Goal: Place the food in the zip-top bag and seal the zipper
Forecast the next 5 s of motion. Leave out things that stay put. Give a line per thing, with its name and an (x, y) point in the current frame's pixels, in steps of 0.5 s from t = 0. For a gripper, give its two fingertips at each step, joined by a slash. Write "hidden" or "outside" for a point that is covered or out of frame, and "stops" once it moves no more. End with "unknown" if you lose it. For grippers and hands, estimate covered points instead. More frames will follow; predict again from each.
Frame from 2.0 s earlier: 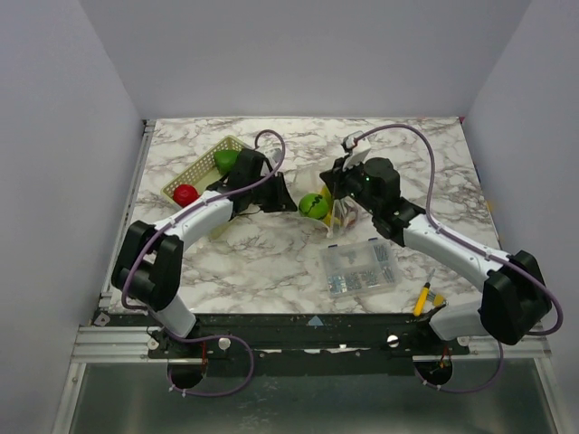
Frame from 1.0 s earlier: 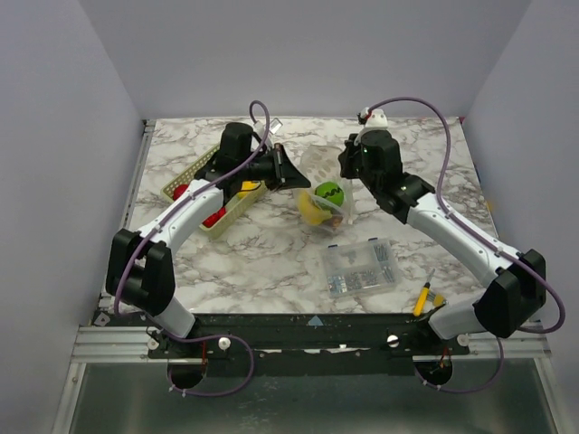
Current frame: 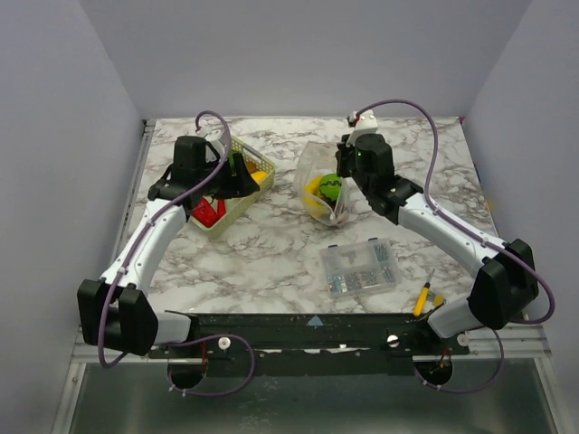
red bell pepper: (204, 213) (203, 213) (202, 212) (202, 213) (209, 207) (209, 208) (211, 208) (211, 208) (211, 193) (243, 180) (302, 179)
robot's left gripper: (239, 189)/(259, 187) (198, 197)/(220, 191) (186, 204)/(211, 195) (189, 212)/(211, 199) (199, 204)/(220, 191) (196, 206)/(218, 190) (201, 214)/(219, 197) (202, 212)/(216, 200) (195, 194)/(211, 182) (219, 177)/(234, 168) (292, 180)/(306, 178)

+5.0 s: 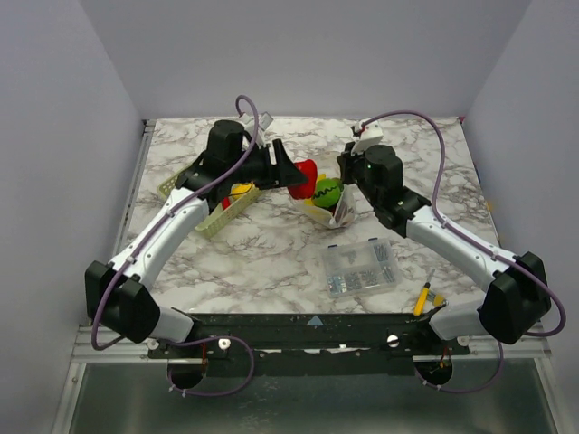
red bell pepper: (302, 179) (317, 187) (327, 186) (337, 207) stops
green bell pepper: hidden hidden (226, 163) (226, 163) (226, 163) (227, 163) (227, 163) (228, 165) (231, 164) (232, 164) (244, 166)
robot's left gripper: (292, 180)/(306, 178) (308, 188)/(322, 185) (317, 188)/(332, 185) (301, 193)/(322, 191) (248, 181)/(271, 179) (206, 178)/(235, 169) (210, 173)/(236, 166) (210, 167)/(233, 157) (217, 165)/(235, 153) (223, 161)/(228, 157) (218, 156)/(224, 153)

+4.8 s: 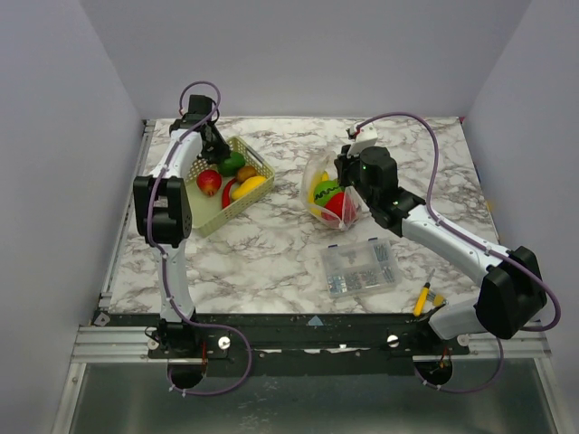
clear zip-top bag: (330, 190) (330, 190) (330, 190) (330, 193) (329, 194) (328, 194) (328, 194) (321, 198) (310, 202) (287, 203) (284, 228)
toy watermelon: (328, 193) (328, 193) (328, 193) (328, 193) (328, 192) (329, 191) (329, 191) (317, 197) (301, 206) (277, 207) (276, 231)
yellow banana: (318, 193) (318, 193) (318, 193) (318, 192) (318, 191) (318, 191) (318, 191) (307, 198) (292, 208) (262, 213) (268, 237)
red bell pepper: (339, 207) (339, 207) (339, 207) (340, 207) (341, 208) (341, 208) (342, 208) (333, 212) (321, 218) (294, 231) (289, 253)
green bell pepper: (231, 164) (258, 169) (286, 175) (304, 186) (311, 197) (312, 198) (313, 197) (311, 195) (307, 192) (285, 194) (288, 220)
robot's left gripper: (220, 160)/(227, 157) (219, 160)/(226, 156) (268, 170)/(275, 170) (302, 175)/(309, 175) (301, 172)/(321, 174) (291, 197)/(300, 197) (294, 202)/(298, 201) (300, 187)/(301, 187) (296, 186)/(296, 186) (283, 184)/(283, 184) (276, 206)/(277, 206)
robot's right gripper: (336, 160)/(336, 160) (335, 160)/(335, 160) (335, 160)/(335, 160) (335, 160)/(335, 160) (335, 159)/(335, 159) (335, 159)/(335, 159) (335, 159)/(335, 159) (334, 160)/(334, 160) (311, 169)/(311, 169) (302, 177)/(302, 177) (290, 202)/(290, 202)

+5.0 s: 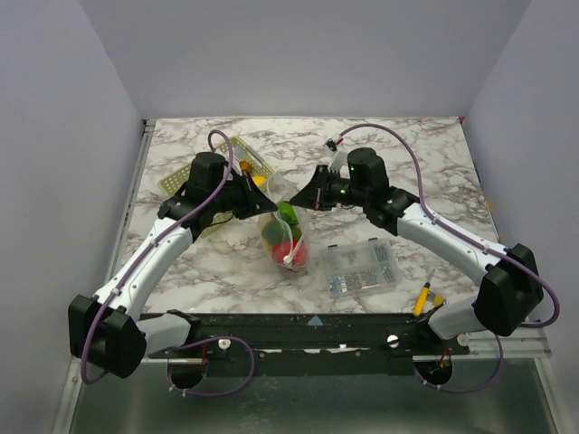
clear zip-top bag: (284, 228) (282, 231) (283, 233) (282, 234) (282, 234) (278, 231) (275, 227) (273, 227) (272, 229) (273, 230) (291, 218)
toy watermelon: (276, 231) (273, 234) hidden hidden (272, 231) (268, 230) (265, 228) (265, 228) (266, 230) (268, 231) (288, 218)
red bell pepper: (289, 253) (289, 255) (287, 255) (284, 254) (280, 253) (281, 250) (277, 247) (273, 249) (271, 253) (273, 253) (280, 234)
green bell pepper: (288, 220) (285, 227) hidden hidden (284, 218) (283, 215) (279, 215) (275, 218) (275, 222) (278, 221) (303, 210)
robot's left gripper: (276, 206)/(277, 206) (270, 209)/(271, 209) (268, 208)/(268, 208) (270, 206)/(271, 206) (257, 208)/(275, 219) (275, 245)/(286, 260) (272, 253)/(274, 255) (258, 254)/(261, 257) (258, 255)/(261, 258) (260, 255)/(263, 258) (262, 239)/(265, 242)
robot's right gripper: (290, 202)/(290, 202) (267, 215)/(278, 211) (265, 241)/(286, 226) (277, 224)/(279, 223) (285, 215)/(285, 215) (284, 210)/(284, 210) (282, 205)/(287, 205) (294, 170)/(315, 159) (259, 160)/(276, 147) (256, 184)/(265, 175) (302, 164)/(302, 164)

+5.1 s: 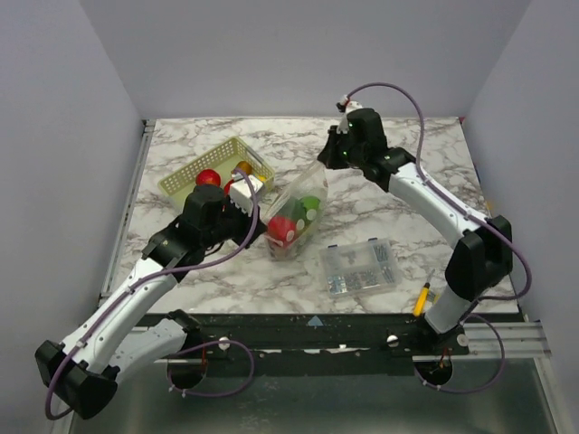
clear zip-top bag: (296, 214) (323, 203) (321, 204) (314, 208) (309, 218) (308, 220) (308, 220) (309, 219) (308, 219) (308, 219) (302, 222)
toy watermelon: (292, 214) (321, 199) (321, 202) (318, 206) (312, 214) (312, 216) (313, 217) (315, 214) (313, 214) (313, 212) (308, 219)
red bell pepper: (282, 229) (301, 212) (303, 215) (302, 219) (301, 223) (299, 223) (298, 222) (297, 216) (293, 212) (292, 215) (288, 217)
green bell pepper: (309, 208) (341, 205) (338, 202) (330, 202) (323, 207) (323, 211) (325, 214) (329, 215) (330, 219) (328, 222) (321, 231)
robot's left gripper: (264, 224)/(267, 227) (279, 198)/(283, 200) (284, 205)/(286, 208) (285, 207)/(288, 210) (288, 207)/(289, 210) (290, 210)/(291, 213) (289, 217)/(291, 220) (262, 214)/(284, 231) (281, 192)/(295, 204) (292, 191)/(293, 191) (294, 193)/(294, 193)
robot's right gripper: (321, 156)/(321, 156) (369, 158)/(369, 158) (340, 153)/(361, 138) (321, 192)/(320, 157) (309, 206)/(302, 174) (300, 209)/(292, 180) (299, 211)/(298, 208) (302, 196)/(302, 196) (305, 192)/(305, 192) (305, 199)/(310, 168) (297, 203)/(296, 181)

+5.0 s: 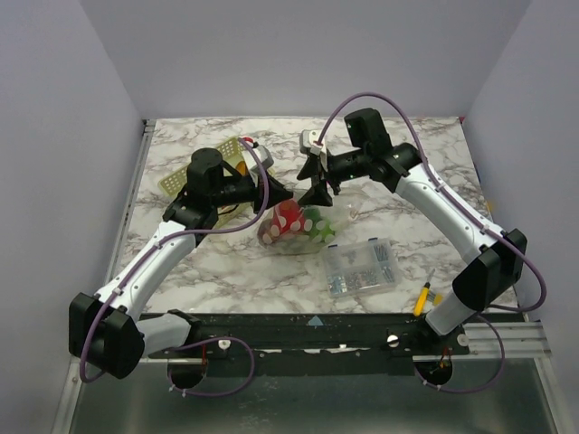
robot's left gripper: (294, 193)/(294, 193) (293, 194)/(293, 195) (289, 184)/(295, 194) (292, 190)/(292, 191) (292, 194)/(292, 195) (291, 197)/(291, 197) (291, 185)/(295, 194) (283, 186)/(289, 201) (287, 181)/(291, 195) (293, 186)/(294, 193) (296, 191)/(296, 194)
robot's right gripper: (297, 203)/(296, 181) (299, 195)/(299, 195) (303, 194)/(303, 194) (303, 196)/(303, 194) (300, 191)/(300, 191) (297, 194)/(297, 194) (300, 192)/(300, 192) (299, 194)/(299, 194) stops

